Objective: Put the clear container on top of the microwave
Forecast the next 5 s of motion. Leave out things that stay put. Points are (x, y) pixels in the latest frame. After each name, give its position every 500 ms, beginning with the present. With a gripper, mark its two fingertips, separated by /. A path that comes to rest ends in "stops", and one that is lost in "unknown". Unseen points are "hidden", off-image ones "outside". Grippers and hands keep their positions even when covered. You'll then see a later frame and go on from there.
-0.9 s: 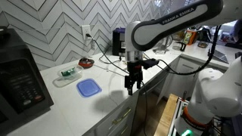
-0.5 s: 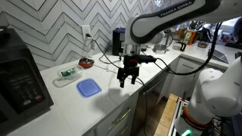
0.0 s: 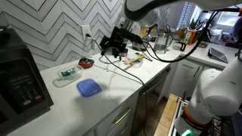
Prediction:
clear plastic container with green item: (70, 73) (70, 73) (70, 73) (70, 73) (70, 72) (70, 71) (64, 58) (59, 24) (39, 19) (28, 18) (19, 17)
gripper: (114, 58)/(102, 55) (99, 57)/(87, 56) (98, 59)/(86, 59) (91, 63)/(79, 63) (87, 67)/(78, 68) (83, 69)/(81, 69) (79, 57)/(77, 57) (79, 27)/(77, 26) (55, 17)/(52, 16) stops

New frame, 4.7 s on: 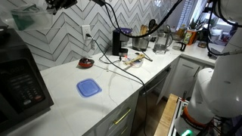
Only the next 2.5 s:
clear plastic container with green item: (26, 17) (14, 17) (2, 17) (5, 30) (5, 35) (5, 34)
gripper: (52, 13)/(49, 12) (37, 11)/(33, 10) (12, 15)/(6, 13) (28, 21)/(24, 21) (29, 32)/(24, 32) (24, 31)/(18, 30)

